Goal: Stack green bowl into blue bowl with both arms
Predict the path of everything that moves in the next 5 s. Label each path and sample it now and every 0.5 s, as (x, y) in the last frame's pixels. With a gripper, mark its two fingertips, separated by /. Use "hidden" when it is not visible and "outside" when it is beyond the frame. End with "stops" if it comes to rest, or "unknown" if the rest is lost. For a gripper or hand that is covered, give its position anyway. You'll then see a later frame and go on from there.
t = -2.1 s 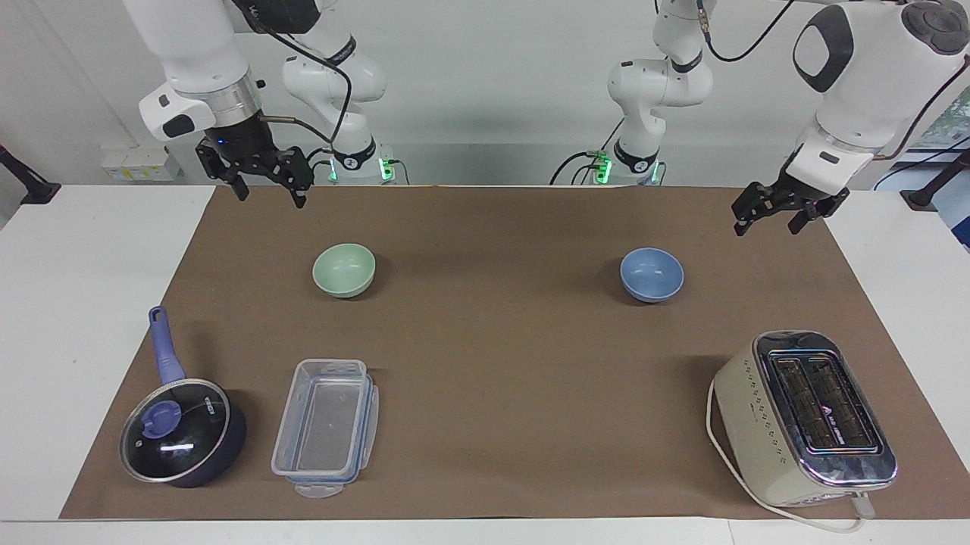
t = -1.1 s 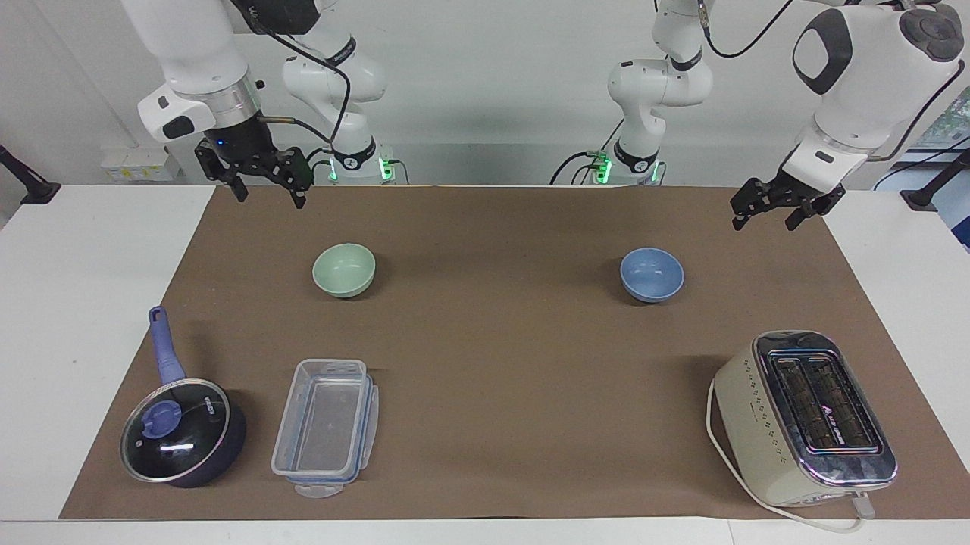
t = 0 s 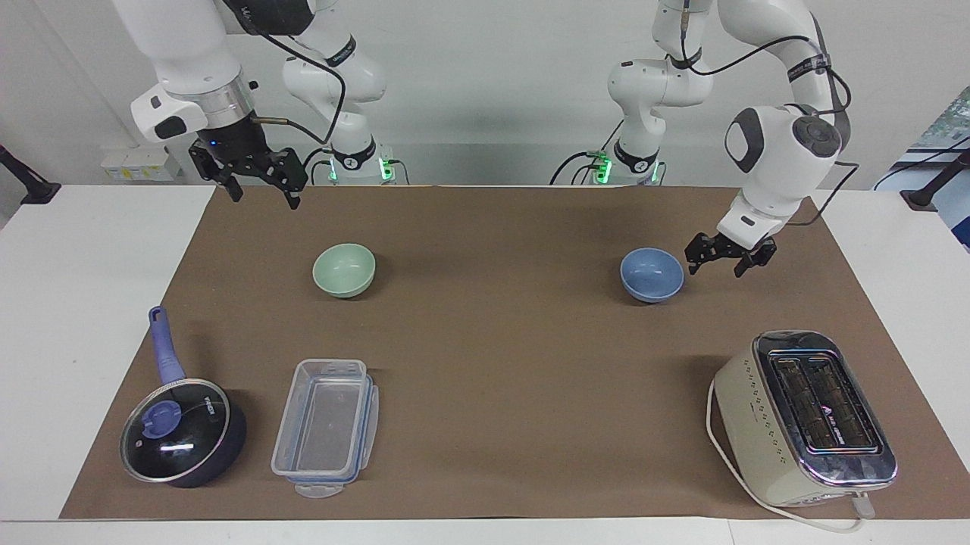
blue bowl: (652, 274) (652, 274) (650, 275) (650, 276) (656, 269) (613, 257) (551, 247) (518, 253) (518, 262) stops
robot's left gripper: (698, 271)/(740, 272) (665, 282)/(704, 284) (663, 288)/(683, 287) (671, 286)/(675, 285) (685, 277)/(689, 277) (635, 266)/(639, 266) (568, 256)/(572, 256) (535, 268)/(539, 269) (526, 269)/(559, 273) (564, 283)/(603, 283) (645, 284)/(688, 285)
robot's right gripper: (240, 197)/(293, 205) (240, 197)/(293, 205) (240, 197)/(293, 205) (239, 197)/(293, 205) (238, 198)/(291, 206) (238, 202)/(290, 210) (251, 215)/(300, 223) (257, 233)/(303, 239) (273, 249)/(315, 255) (285, 258)/(325, 262) (295, 263)/(331, 266)

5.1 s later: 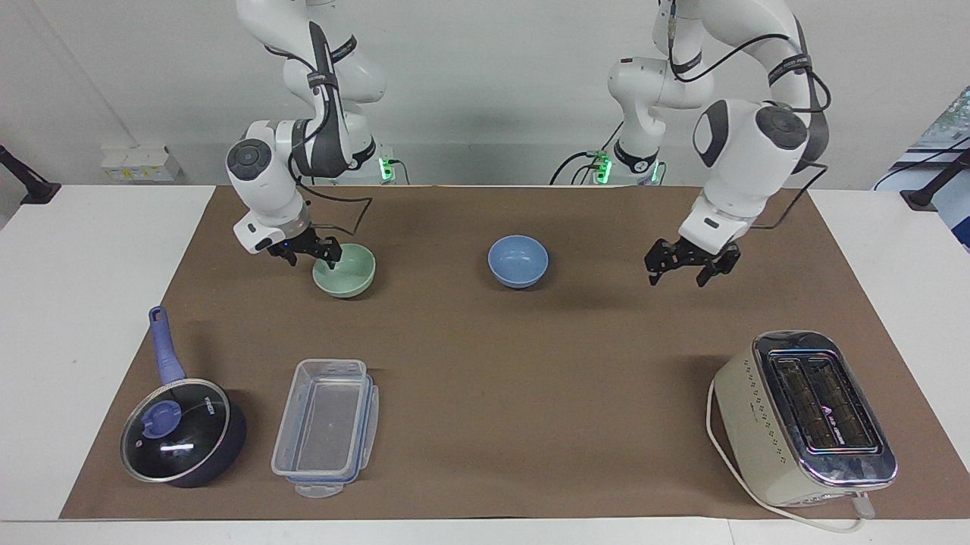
green bowl: (344, 269) (344, 269) (345, 269) (359, 261) (403, 243) (475, 234) (517, 239) (519, 247) (521, 253) stops
robot's left gripper: (657, 282)/(700, 283) (745, 260)/(792, 263) (753, 241)/(805, 244) (754, 215)/(806, 219) (755, 210)/(809, 213) stops
robot's right gripper: (295, 263)/(331, 266) (300, 264)/(330, 266) (311, 266)/(321, 267) (319, 263)/(321, 264) (368, 243)/(370, 243) (449, 229)/(451, 229) (485, 242)/(487, 242) (489, 246)/(491, 246) (492, 255)/(494, 255) (485, 255)/(502, 254) (454, 239)/(487, 239)

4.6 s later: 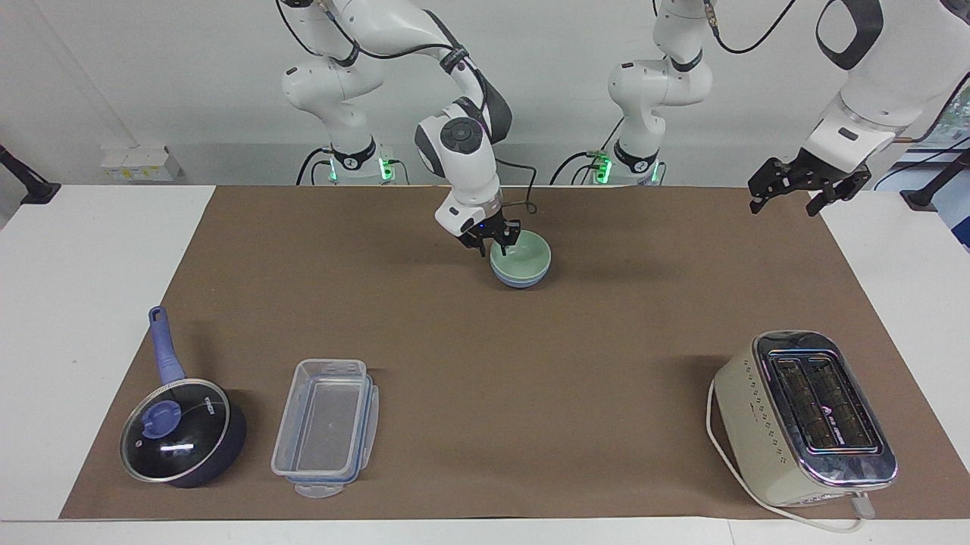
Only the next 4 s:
robot's left gripper: (758, 209)/(810, 210) (758, 209)/(810, 210) (758, 209)/(810, 210) (758, 209)/(810, 210) (758, 209)/(810, 210) (758, 209)/(810, 210) (758, 209)/(810, 210) (753, 196)/(806, 198) (755, 186)/(808, 188)
robot's right gripper: (480, 252)/(506, 250) (430, 238)/(466, 239) (335, 238)/(379, 246) (260, 211)/(309, 221) (244, 211)/(296, 221) (248, 206)/(300, 216) (243, 205)/(295, 215) stops

